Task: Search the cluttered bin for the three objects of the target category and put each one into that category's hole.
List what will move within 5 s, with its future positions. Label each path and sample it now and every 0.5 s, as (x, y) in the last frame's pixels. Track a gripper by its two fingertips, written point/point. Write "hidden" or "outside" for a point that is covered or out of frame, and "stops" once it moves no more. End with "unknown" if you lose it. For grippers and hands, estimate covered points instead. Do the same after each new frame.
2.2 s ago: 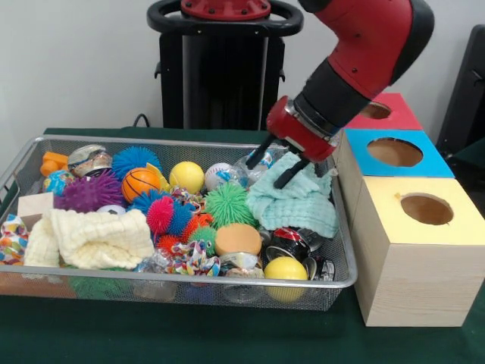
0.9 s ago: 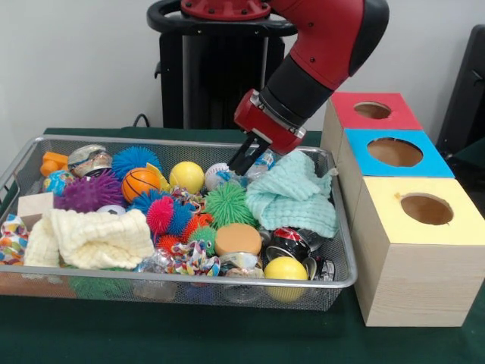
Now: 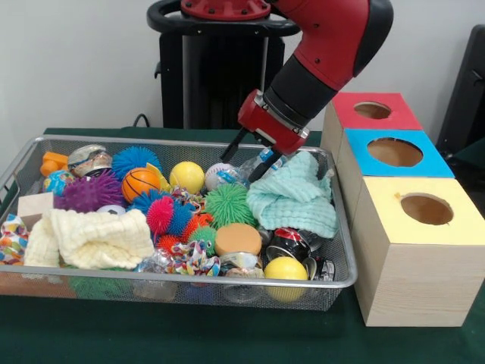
gripper: (243, 174)/(222, 160) (245, 170)/(224, 155) (228, 156)/(207, 139) (233, 159)/(210, 140) (262, 179)/(238, 160) (288, 188)/(266, 171) (291, 202)/(268, 185) (266, 199)/(245, 183) (254, 183)/(234, 167) (263, 181)/(243, 165) (256, 174)/(256, 174)

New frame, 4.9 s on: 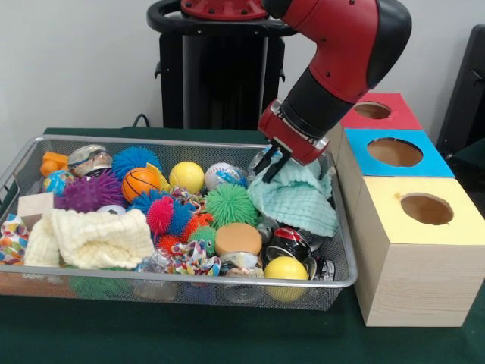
mint green cloth: (295, 193) (295, 193) (293, 191) (282, 167) (227, 116) (58, 141) (0, 164) (0, 176) (12, 184) (28, 196) (33, 217)
gripper: (257, 174)/(255, 173) (256, 174)/(256, 174) (256, 174)/(256, 174) (255, 126)/(255, 126) (223, 56)/(223, 56) (30, 69)/(30, 69) outside outside outside (15, 164)/(15, 164) (23, 188)/(23, 188)

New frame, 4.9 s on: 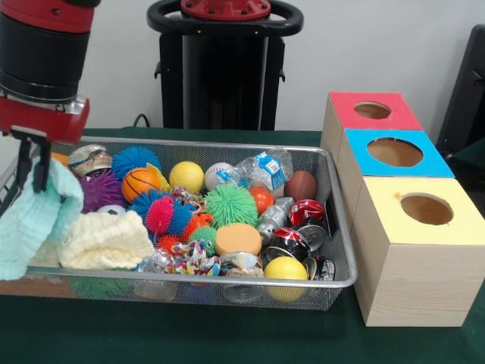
mint green cloth: (30, 216) (58, 223) (77, 220) (80, 218) (111, 214) (176, 202) (202, 196) (220, 194) (213, 203) (226, 236) (224, 235)
cream cloth: (89, 240) (90, 240) (93, 239) (94, 238) (100, 238) (96, 237) stops
gripper: (23, 188)/(23, 188) (76, 198)/(76, 198) (110, 195)/(110, 195) (110, 191)/(110, 191) (151, 178)/(151, 178) (209, 161)/(209, 161) (228, 149)/(228, 149) (240, 145)/(240, 145) (221, 157)/(221, 157) (213, 176)/(181, 161) (207, 174)/(177, 159)

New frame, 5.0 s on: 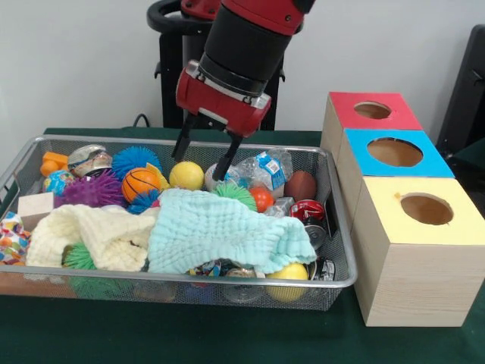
gripper: (208, 174)/(177, 160) (152, 157)/(123, 143) (101, 131)/(75, 118) (117, 141)/(90, 129) (103, 159)/(75, 149) (103, 170)/(75, 161) (122, 178)/(94, 171) (129, 189)/(102, 183) (125, 189)/(98, 183) (122, 190)/(95, 184) (108, 193)/(81, 188)

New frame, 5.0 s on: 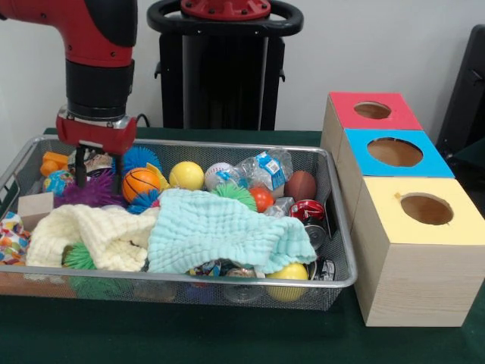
gripper: (109, 193)/(82, 188) (99, 201)/(72, 197) (111, 205)/(83, 202) (112, 206)/(84, 203) (104, 205)/(90, 204) (100, 206)/(100, 206) (96, 200)/(96, 200) (114, 162)/(114, 162) (120, 170)/(120, 170) (80, 199)/(80, 199) (81, 203)/(81, 203)

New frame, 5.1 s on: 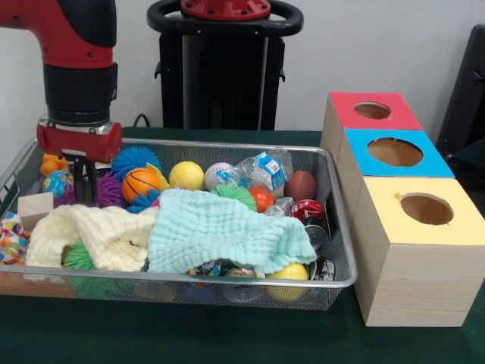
gripper: (82, 203)/(82, 203) (91, 207)/(91, 207) (109, 208)/(80, 205) (109, 208)/(81, 205) (112, 225)/(85, 222) (116, 218)/(90, 216) (111, 205)/(84, 202) (97, 179)/(68, 175) (94, 179)/(62, 174) (87, 209)/(56, 205) (88, 247)/(60, 242)

